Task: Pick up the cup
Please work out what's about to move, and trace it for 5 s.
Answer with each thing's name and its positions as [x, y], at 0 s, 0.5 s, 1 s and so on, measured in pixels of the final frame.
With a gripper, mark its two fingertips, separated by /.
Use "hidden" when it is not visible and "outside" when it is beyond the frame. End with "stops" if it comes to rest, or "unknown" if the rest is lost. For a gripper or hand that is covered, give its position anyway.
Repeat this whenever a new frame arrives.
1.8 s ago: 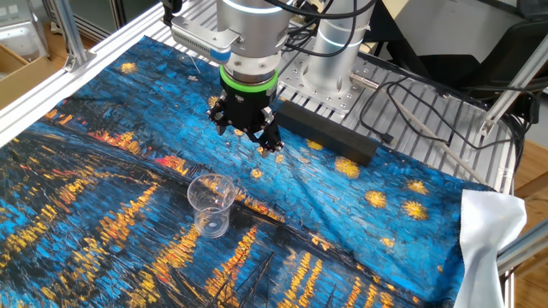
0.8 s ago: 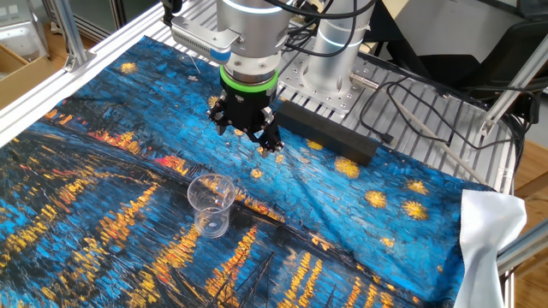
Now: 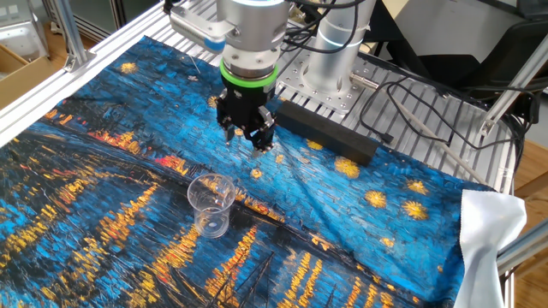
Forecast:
gripper: [258, 155]/[230, 137] [248, 151]/[239, 145] [244, 148]/[244, 148] [244, 148]/[244, 148] [246, 149]/[242, 147] [252, 153]/[236, 142] [262, 156]/[227, 132] stops

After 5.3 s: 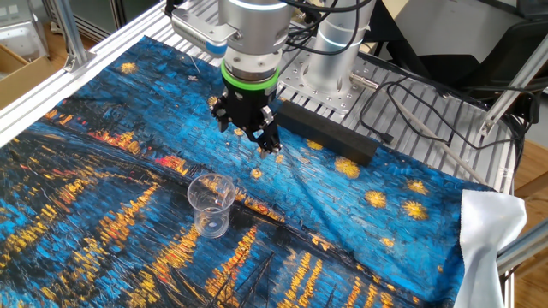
gripper: [264, 156]/[225, 131] [264, 156]/[225, 131] [264, 157]/[225, 132] [263, 158]/[224, 133] [264, 157]/[225, 131] [264, 156]/[226, 130] [259, 156]/[229, 136] [259, 156]/[229, 135] [252, 162]/[221, 142] [246, 166]/[215, 146] [246, 165]/[216, 146]

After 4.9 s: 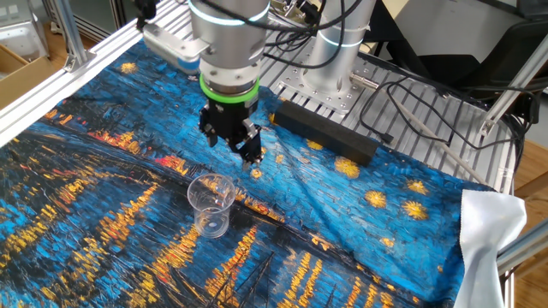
gripper: [246, 166]/[215, 146] [246, 164]/[216, 146] [235, 162]/[225, 155] [230, 159]/[230, 159] [232, 158]/[229, 156] [230, 168]/[215, 159] [227, 184]/[195, 163] [213, 189]/[188, 173] [214, 193]/[189, 177] [220, 195]/[195, 175] [228, 201]/[189, 171]

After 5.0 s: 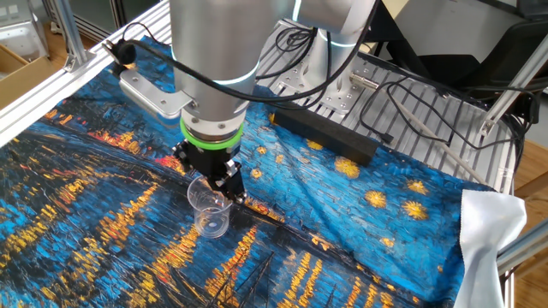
clear plastic cup: [211, 204] [211, 205] [210, 205] [210, 206] [210, 206] [210, 206] [210, 206] [210, 206] [209, 207] [210, 192] [211, 184]
gripper: [228, 202]/[189, 172] [230, 206]/[193, 177] [230, 207]/[193, 179] [232, 209]/[195, 180] [232, 207]/[197, 181] [232, 207]/[197, 181] [231, 208]/[196, 183] [231, 208]/[196, 183] [231, 209]/[196, 183] [235, 189]/[196, 161] [236, 183]/[196, 155]

